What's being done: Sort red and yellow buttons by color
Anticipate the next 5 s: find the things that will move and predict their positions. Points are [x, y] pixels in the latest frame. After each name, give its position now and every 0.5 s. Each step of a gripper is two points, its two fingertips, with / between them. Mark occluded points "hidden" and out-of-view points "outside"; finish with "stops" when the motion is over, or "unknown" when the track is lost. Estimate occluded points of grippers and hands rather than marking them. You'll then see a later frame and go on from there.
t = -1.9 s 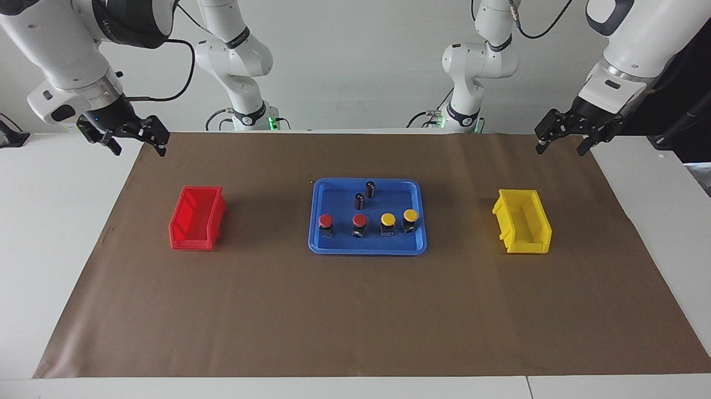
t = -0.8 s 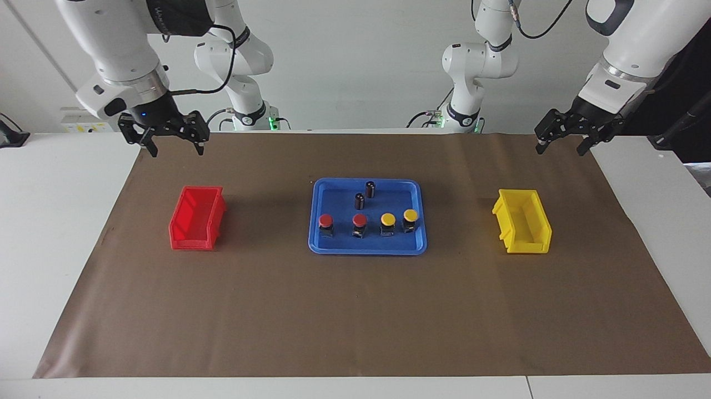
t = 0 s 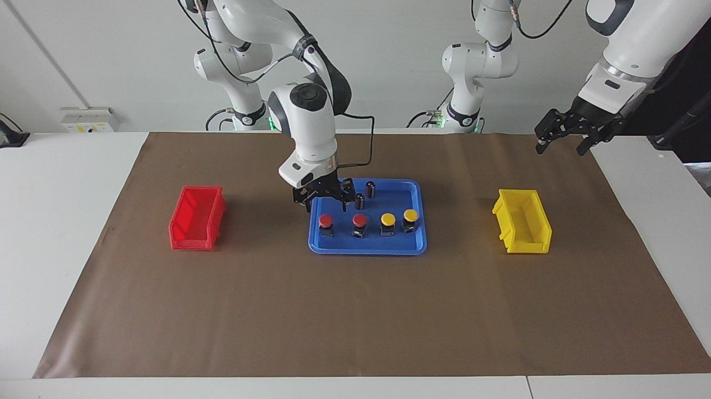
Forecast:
red push button: [325, 225] [325, 225] [311, 220] [283, 211] [214, 194] [201, 201] [195, 206] stops
yellow push button: [410, 221] [410, 221] [410, 221] [410, 221] [410, 221] [410, 221] [410, 221] [412, 219] [457, 207] [511, 199] [530, 202]
robot's left gripper: [542, 151]/[580, 152] [542, 151]/[580, 152] [542, 151]/[580, 151] [537, 163]/[574, 162] [421, 197]/[451, 195] [399, 211]/[424, 210] [401, 216]/[424, 215] [404, 221]/[417, 220] [446, 201]/[460, 200] [531, 190]/[546, 190] [525, 198]/[539, 199]
robot's right gripper: [310, 211]/[343, 210] [314, 216]/[341, 216] [317, 227]/[339, 226] [315, 220]/[327, 220] [203, 194]/[218, 192] [179, 203]/[192, 201] [190, 208]/[202, 206] [188, 209]/[207, 206] [181, 203]/[213, 197] [320, 201]/[353, 199] [346, 219]/[373, 218]

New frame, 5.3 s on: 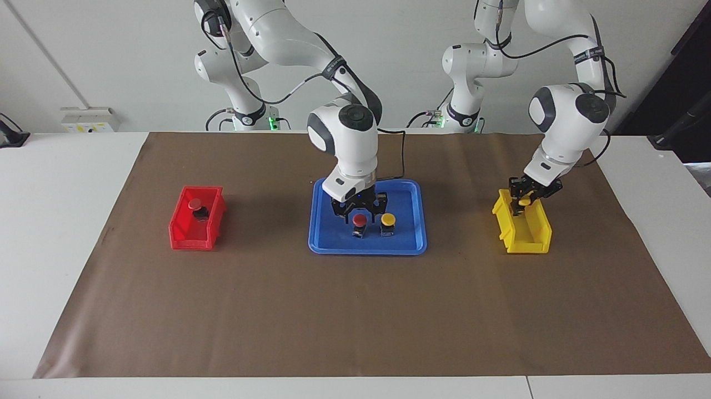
red push button: [359, 225] [359, 225] [355, 224] [295, 221] [190, 215] [184, 221] [194, 222] stops
yellow push button: [388, 224] [388, 224] [388, 224] [388, 224] [388, 224] [388, 224] [388, 224] [388, 224] [414, 219] [512, 223] [542, 228]
robot's left gripper: [517, 203]/[530, 203] [513, 209]/[526, 209] [513, 209]/[526, 209] [512, 209]/[537, 210] [508, 179]/[542, 178] [409, 206]/[439, 203] [380, 221]/[408, 218] [380, 225]/[399, 223] [403, 219]/[417, 216] [536, 220]/[552, 220] [540, 226]/[555, 227]
robot's right gripper: [348, 222]/[372, 221] [347, 224]/[369, 223] [351, 225]/[365, 225] [289, 218]/[304, 217] [179, 216]/[196, 213] [174, 222]/[190, 219] [185, 223]/[200, 220] [182, 224]/[202, 220] [151, 201]/[190, 194] [130, 153]/[174, 150] [126, 158]/[169, 155]

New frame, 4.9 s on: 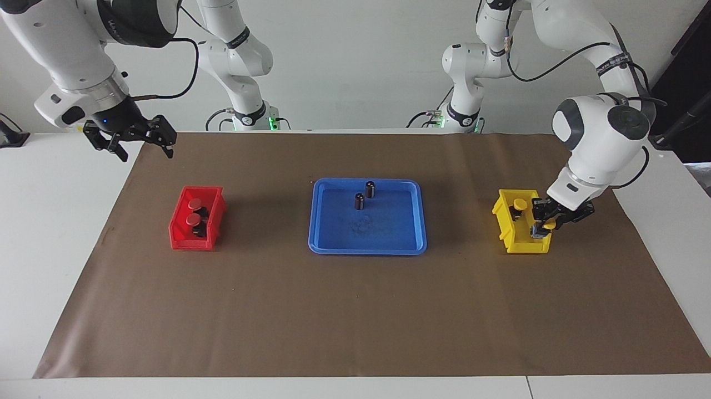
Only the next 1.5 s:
yellow push button: [543, 228] [535, 226] [529, 230] [529, 232]
robot's left gripper: [541, 226]/[556, 227] [533, 223]/[547, 225] [525, 231]/[539, 232] [524, 225]/[545, 225]

